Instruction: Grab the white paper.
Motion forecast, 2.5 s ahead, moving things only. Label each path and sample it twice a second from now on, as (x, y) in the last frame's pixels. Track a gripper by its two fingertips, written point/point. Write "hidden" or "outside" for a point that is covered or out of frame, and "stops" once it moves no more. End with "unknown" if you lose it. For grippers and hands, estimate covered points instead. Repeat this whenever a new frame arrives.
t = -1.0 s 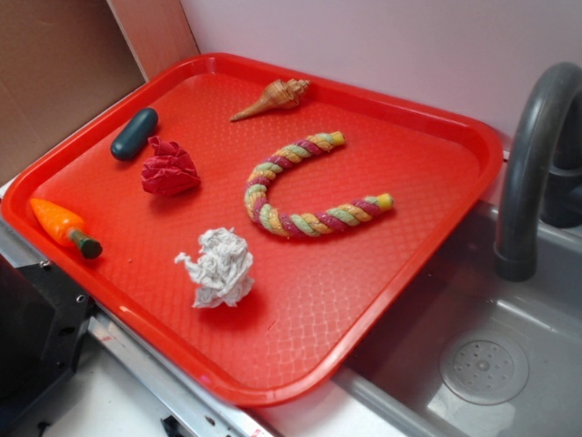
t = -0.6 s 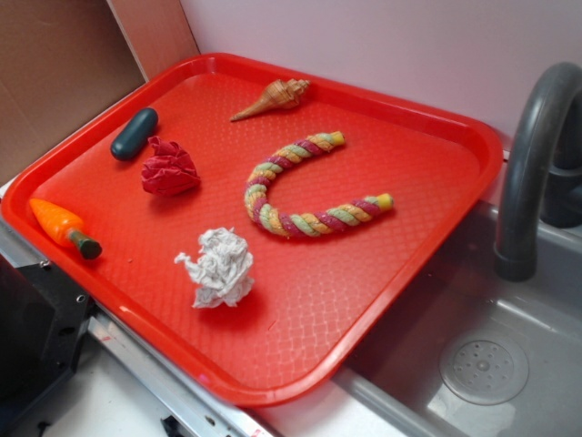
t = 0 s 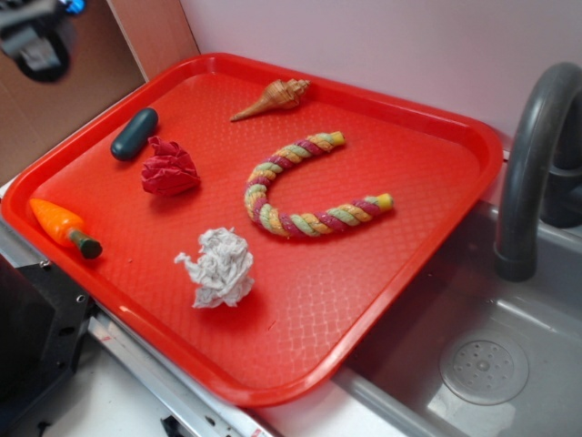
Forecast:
crumpled white paper: (220, 268) (220, 268) (220, 268) (227, 271) (230, 272) (214, 190)
robot's right gripper: (92, 16)/(83, 60) (204, 158)/(155, 217) (239, 214)/(190, 269) (255, 251)/(206, 298) (241, 264)/(217, 291) (198, 159)/(196, 178)

